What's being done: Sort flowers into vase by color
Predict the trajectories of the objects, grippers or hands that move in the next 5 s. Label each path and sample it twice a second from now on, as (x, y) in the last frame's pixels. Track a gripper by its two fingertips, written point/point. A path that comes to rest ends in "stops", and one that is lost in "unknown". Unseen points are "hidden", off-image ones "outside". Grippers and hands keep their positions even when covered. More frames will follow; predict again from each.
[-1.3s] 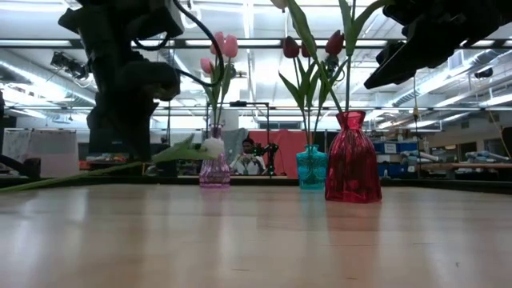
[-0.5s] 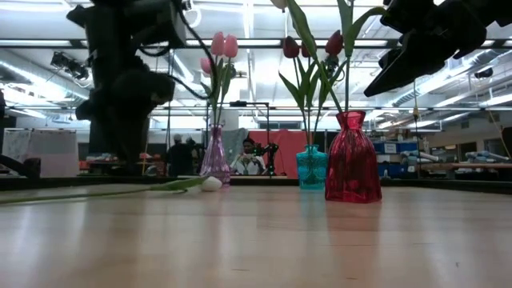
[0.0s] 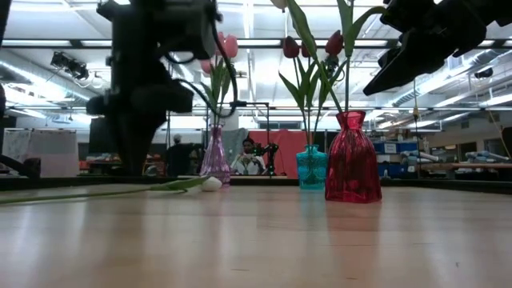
white tulip: (126, 191) (132, 182) (138, 173) (144, 163) (167, 76) (230, 39) (303, 15) (350, 10) (357, 34) (356, 58) (345, 71)
white tulip: (348, 71) (352, 73) (357, 74) (361, 75) (368, 77) (370, 77) (371, 77) (372, 76) stops
white tulip: (323, 76) (323, 76) (323, 76) (323, 76) (323, 76) (327, 75) (331, 74) (332, 76) (330, 81) (327, 86) (326, 86)
robot's left gripper: (128, 166)/(136, 168) (144, 186)/(153, 189) (150, 199)/(155, 200) (147, 168)/(148, 168) (203, 55)/(203, 54) outside outside outside outside (355, 49)/(367, 44) (326, 38)/(340, 28)
robot's right gripper: (374, 87)/(365, 92) (373, 86)/(365, 92) (375, 86)/(366, 91) (384, 75)/(375, 83) (385, 43)/(376, 55) (393, 23)/(382, 36) (404, 27)/(388, 41) (410, 36)/(393, 52) (410, 37)/(393, 53) (413, 42)/(395, 57) (416, 29)/(398, 46)

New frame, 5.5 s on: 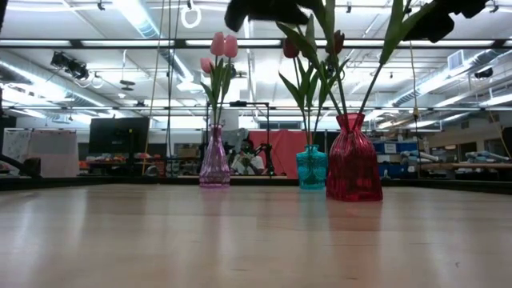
robot's left gripper: (307, 23)/(319, 11) (285, 1)/outside (220, 33)/(222, 19) (164, 76)/(162, 61) (158, 66)/(154, 49) (145, 59)/(139, 44) (125, 57)/(115, 43) (108, 50)/(91, 33) (113, 62)/(96, 47) stops
robot's right gripper: (421, 19)/(403, 38) (429, 7)/(410, 29) (430, 0)/(408, 27) outside outside outside outside/(414, 2) outside outside/(408, 18) stops

